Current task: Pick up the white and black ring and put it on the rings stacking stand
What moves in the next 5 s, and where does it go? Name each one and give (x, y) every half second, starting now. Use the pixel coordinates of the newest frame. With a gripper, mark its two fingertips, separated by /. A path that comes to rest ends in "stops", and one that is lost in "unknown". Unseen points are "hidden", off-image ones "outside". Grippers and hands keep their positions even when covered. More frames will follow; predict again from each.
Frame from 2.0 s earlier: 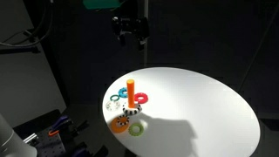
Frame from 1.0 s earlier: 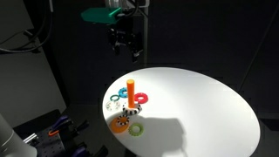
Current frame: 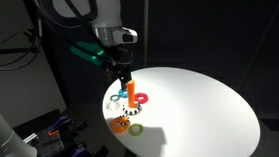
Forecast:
small black and white striped ring: (123, 120) (123, 120) (123, 120) (123, 120) (123, 120) (123, 120) (123, 120) (123, 120) (125, 115) (128, 108) (131, 99)
gripper: (123, 90)/(110, 81) (123, 92)/(110, 84) (123, 104)/(110, 94) (125, 112)/(113, 103) (126, 119)/(114, 109) (128, 121)/(117, 112) (131, 123)/(119, 114) (130, 123)/(121, 115) (131, 121)/(123, 115) (134, 113)/(126, 107) (138, 101)/(129, 96)

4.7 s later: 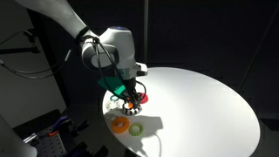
small black and white striped ring: (129, 105) (132, 95) (135, 86) (134, 81) (130, 80) (129, 80) (129, 81) (131, 81) (131, 81) (130, 83) (130, 89)
gripper: (135, 109)/(127, 103) (139, 97)/(131, 92) (143, 88)/(133, 83) (141, 83)/(131, 79) (136, 81)/(127, 78) (135, 82)/(126, 78) (136, 83)/(127, 79) (137, 83)/(128, 80) (137, 83)/(128, 80) (136, 85)/(127, 81) (136, 88)/(126, 82)

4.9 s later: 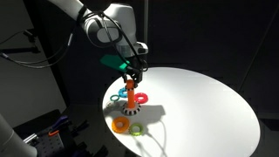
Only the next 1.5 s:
small black and white striped ring: (130, 87) (131, 94) (131, 100) (131, 107)
gripper: (136, 88)/(127, 83) (136, 86)/(123, 80) (133, 84)/(120, 79) (131, 83)/(117, 78)

